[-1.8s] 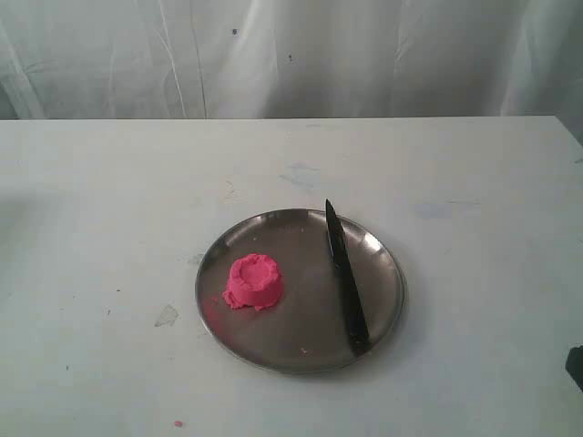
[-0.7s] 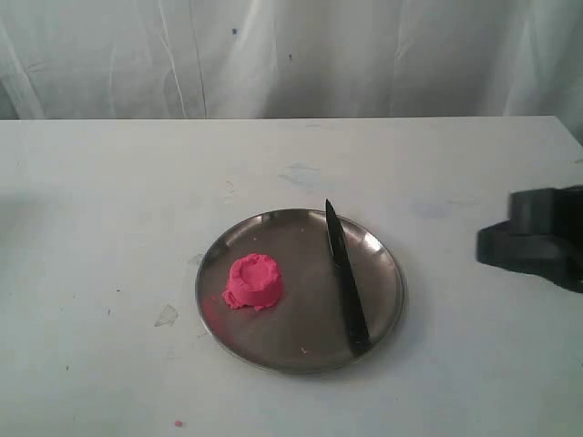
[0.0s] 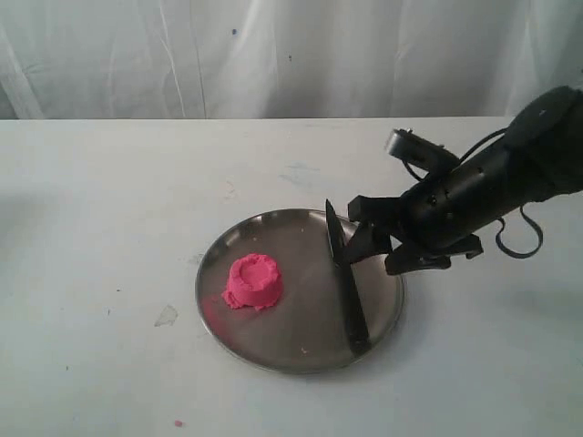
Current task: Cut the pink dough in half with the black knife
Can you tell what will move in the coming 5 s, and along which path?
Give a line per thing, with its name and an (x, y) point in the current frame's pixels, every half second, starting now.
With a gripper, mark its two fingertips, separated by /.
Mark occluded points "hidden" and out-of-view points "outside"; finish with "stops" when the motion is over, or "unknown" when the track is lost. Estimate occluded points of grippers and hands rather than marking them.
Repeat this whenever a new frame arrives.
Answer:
black knife: (346, 278) (346, 278) (345, 278) (336, 275) (343, 244) (354, 210) (373, 206) (312, 249) (281, 254) (279, 249) (279, 247)
robot's left gripper: outside outside outside outside outside outside outside (31, 219)/(75, 248) (140, 241)/(154, 284) (196, 237)/(207, 279) (206, 247)/(213, 267)
robot's right gripper: (345, 256)/(384, 268) (332, 294)/(370, 295) (329, 298)/(354, 295) (331, 298)/(347, 298) (330, 270)/(347, 270) (354, 231)/(371, 227) (405, 228)/(417, 213) (350, 268)/(349, 244) (329, 257)/(325, 231) (326, 250)/(322, 223) (326, 250)/(322, 223)

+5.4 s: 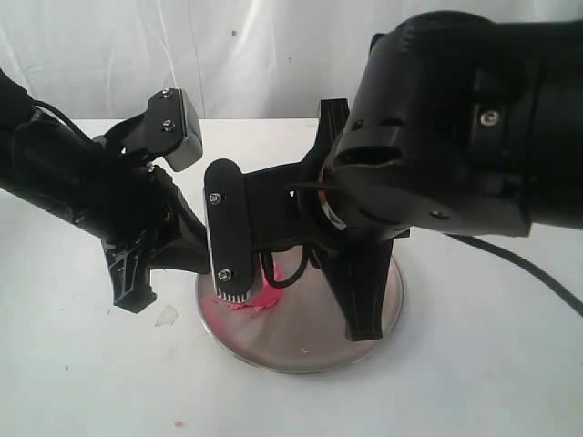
black knife: (279, 245) (211, 245) (211, 245) (211, 245) (214, 248) (221, 254) (227, 250) (232, 244) (234, 241) (244, 242) (289, 234)
robot's left gripper: (210, 247)/(216, 265) (213, 250)/(214, 253) (213, 249)/(214, 253) (213, 250)/(214, 254) (214, 253)/(215, 256) (220, 257)/(221, 260) (218, 246)/(219, 249) (226, 241)/(227, 244) (229, 239)/(231, 243) (229, 236)/(230, 240) (224, 220)/(226, 227)
robot's right gripper: (328, 248)/(324, 221) (328, 242)/(329, 224) (338, 262)/(368, 223) (345, 245)/(374, 220) (317, 321)/(333, 285) (290, 334)/(303, 297) (290, 331)/(302, 295) (286, 324)/(297, 291) (289, 321)/(300, 288) (292, 318)/(299, 297) (357, 290)/(366, 267)

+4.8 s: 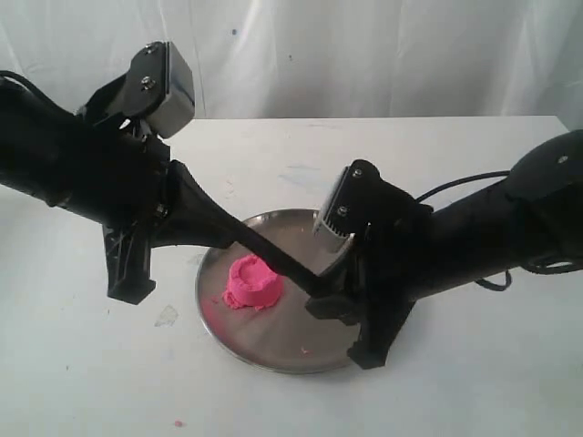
black knife: (258, 244) (337, 219) (330, 252) (321, 247) (322, 253) (323, 251) (324, 244) (326, 252) (311, 257) (304, 269) (297, 281)
robot's left gripper: (225, 229)/(227, 232) (196, 180)/(219, 223) (220, 136)/(253, 154) (273, 156)/(280, 158) (278, 186)/(285, 188) (275, 208)/(282, 211) (266, 207)/(272, 210) (245, 127)/(253, 131) (249, 174)/(256, 178) (247, 187)/(254, 190) (249, 223)/(255, 226)
robot's right gripper: (319, 315)/(326, 295) (389, 290)/(395, 275) (397, 316)/(401, 299) (394, 309)/(398, 291) (397, 312)/(401, 294) (393, 291)/(397, 274) (394, 263)/(400, 246) (364, 268)/(370, 253) (336, 276)/(343, 262) (336, 300)/(343, 287) (335, 308)/(343, 294)

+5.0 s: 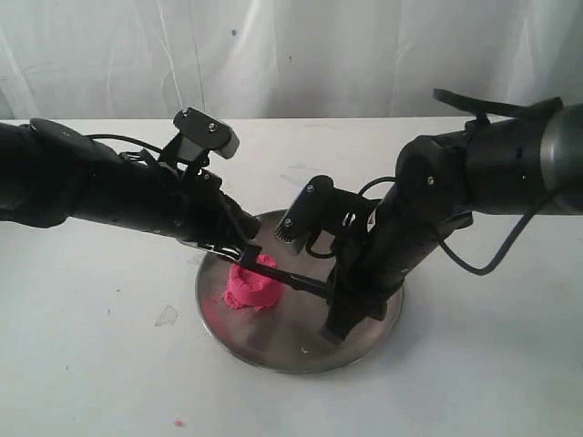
robot's left gripper: (249, 223)/(255, 226) (222, 232)/(224, 233) (216, 251)/(218, 252) (218, 241)/(220, 242) (224, 249)/(226, 250) (230, 240)/(232, 240) (231, 253)/(234, 253) (231, 255)/(233, 255) (229, 252)/(231, 252) (229, 257)/(231, 258) (230, 228)/(232, 228)

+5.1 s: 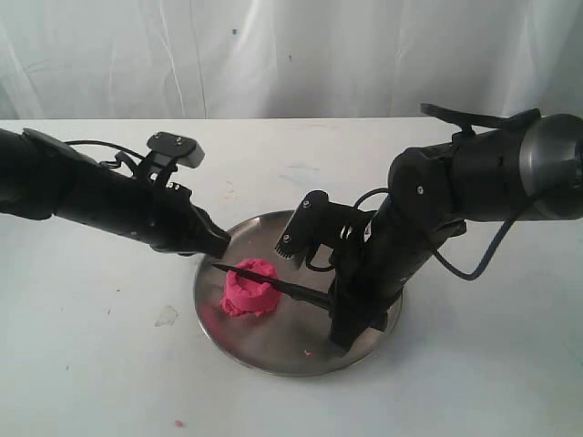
black knife: (300, 292) (300, 292) (300, 292) (302, 298) (304, 304) (306, 310) (308, 311) (314, 320) (324, 306) (326, 281) (313, 233)
pink dough: (251, 288) (251, 288) (251, 288) (253, 288) (255, 289) (257, 290) (257, 292) (257, 298) (261, 293) (265, 289) (265, 289)
robot's left gripper: (225, 239)/(227, 239) (218, 246)/(220, 247) (220, 258)/(222, 259) (221, 263)/(223, 263) (222, 275)/(224, 275) (223, 276)/(226, 277) (223, 276)/(225, 276) (216, 265)/(219, 266) (216, 266)/(218, 266) (210, 236)/(213, 237) (168, 136)/(170, 136)
robot's right gripper: (338, 319)/(344, 305) (338, 319)/(344, 305) (338, 320)/(345, 306) (338, 321)/(345, 307) (341, 328)/(347, 314) (346, 349)/(354, 337) (346, 349)/(354, 336) (354, 356)/(361, 343) (364, 338)/(372, 326) (356, 323)/(366, 312) (335, 256)/(349, 252)

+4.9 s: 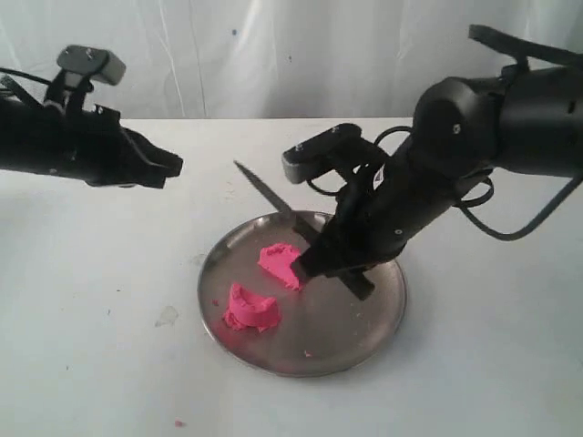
black knife: (304, 229) (347, 246) (346, 276) (340, 289) (334, 291) stops
robot's left gripper: (177, 168)/(179, 168) (59, 118)/(62, 118) outside/(2, 131) outside (11, 153)/(14, 154) (13, 225)/(16, 228) outside stops
robot's right gripper: (327, 272)/(340, 264) (342, 284)/(356, 287) (336, 314)/(349, 319) (328, 322)/(351, 332) (352, 256)/(383, 265) (486, 161)/(486, 161) (544, 124)/(544, 124) (543, 124)/(543, 124) outside outside outside

